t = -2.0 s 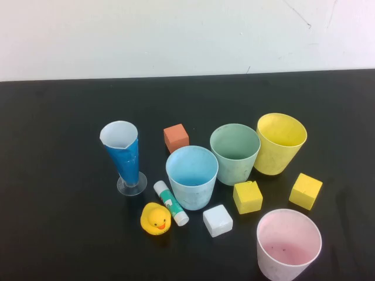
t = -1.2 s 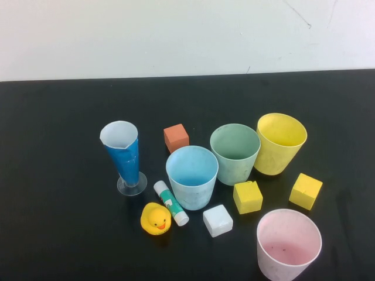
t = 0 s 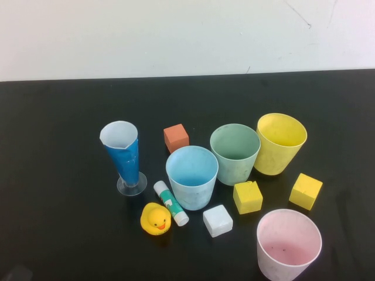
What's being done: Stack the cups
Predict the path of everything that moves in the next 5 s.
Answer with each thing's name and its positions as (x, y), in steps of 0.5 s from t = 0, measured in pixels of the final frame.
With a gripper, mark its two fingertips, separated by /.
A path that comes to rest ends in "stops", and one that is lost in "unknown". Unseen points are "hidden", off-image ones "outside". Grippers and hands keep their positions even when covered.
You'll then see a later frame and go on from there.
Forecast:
light blue cup: (192, 177) (192, 177) (192, 177) (192, 177) (191, 171) (189, 165) (198, 158) (213, 149) (229, 141) (232, 139) (232, 139)
green cup: (235, 153) (235, 153) (235, 153) (235, 153) (235, 153) (235, 152) (234, 150) (233, 149) stops
yellow cup: (279, 143) (279, 143) (279, 143) (279, 143) (286, 142) (292, 140) (302, 140) (314, 139) (326, 139) stops
robot's left gripper: (36, 276)/(36, 276) (42, 277)/(42, 277) (43, 192)/(43, 192) (137, 162)/(137, 162) (183, 149)/(207, 160) (188, 165)/(193, 167) (183, 121)/(183, 121) (228, 114)/(229, 114) (222, 128)/(230, 131) (215, 91)/(218, 92) (171, 175)/(171, 175)

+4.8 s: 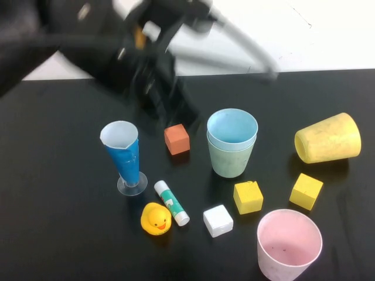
yellow cup: (329, 139) (329, 139) (329, 139) (327, 119) (325, 100) (312, 146) (299, 191) (296, 219) (288, 235) (290, 240) (277, 192)
pink cup: (288, 245) (288, 245) (288, 245) (288, 245) (288, 245) (288, 245) (288, 245) (291, 245) (286, 247) (289, 248) (276, 200)
robot's left gripper: (188, 111)/(189, 111) (140, 233)/(140, 233) (137, 235)/(138, 235) (137, 235)/(138, 235) (132, 246)/(132, 246) (130, 256)/(130, 256) (125, 270)/(125, 270) (125, 269)/(125, 270) (128, 271)/(128, 271) stops
robot's right gripper: outside outside (352, 138)/(374, 130) (318, 137)/(326, 135) (323, 106)/(323, 106) (312, 134)/(312, 133) (294, 218)/(294, 216) (301, 248)/(301, 246) (315, 246)/(321, 218) (302, 231)/(311, 206) (294, 223)/(295, 220)

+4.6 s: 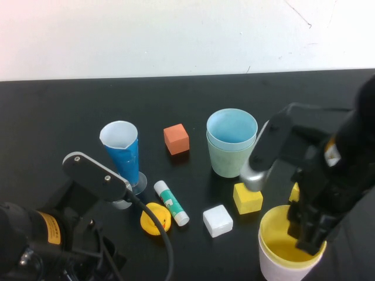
light blue cup: (232, 139) (232, 139) (232, 139) (232, 137) (231, 135) (235, 138) (240, 141) stops
green cup: (231, 146) (232, 146) (232, 145) (231, 144) (231, 142) (235, 145) (239, 148) stops
yellow cup: (292, 241) (274, 180) (256, 120) (244, 87) (241, 96) (241, 109) (242, 122) stops
pink cup: (291, 248) (272, 188) (253, 127) (240, 94) (237, 103) (239, 117) (241, 131) stops
robot's left gripper: (129, 271)/(129, 272) (128, 272)/(128, 272) (131, 267)/(131, 267) (131, 267)/(131, 267) (130, 268)/(130, 268) (130, 269)/(130, 269) (129, 273)/(129, 273) (129, 267)/(129, 267) (43, 235)/(43, 235) outside outside
robot's right gripper: (296, 236)/(306, 211) (301, 201)/(302, 198) (269, 64)/(271, 62) (243, 89)/(245, 87) (239, 88)/(244, 83) (241, 80)/(245, 75) (250, 91)/(254, 87) (257, 79)/(260, 76) (321, 76)/(322, 75) outside outside

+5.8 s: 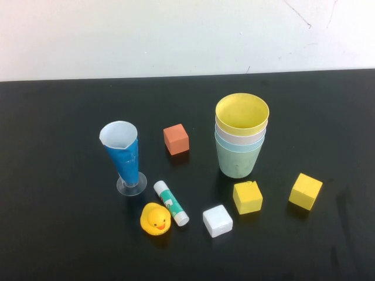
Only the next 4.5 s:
robot's left gripper: outside outside outside outside (7, 251)/(7, 251) outside outside stops

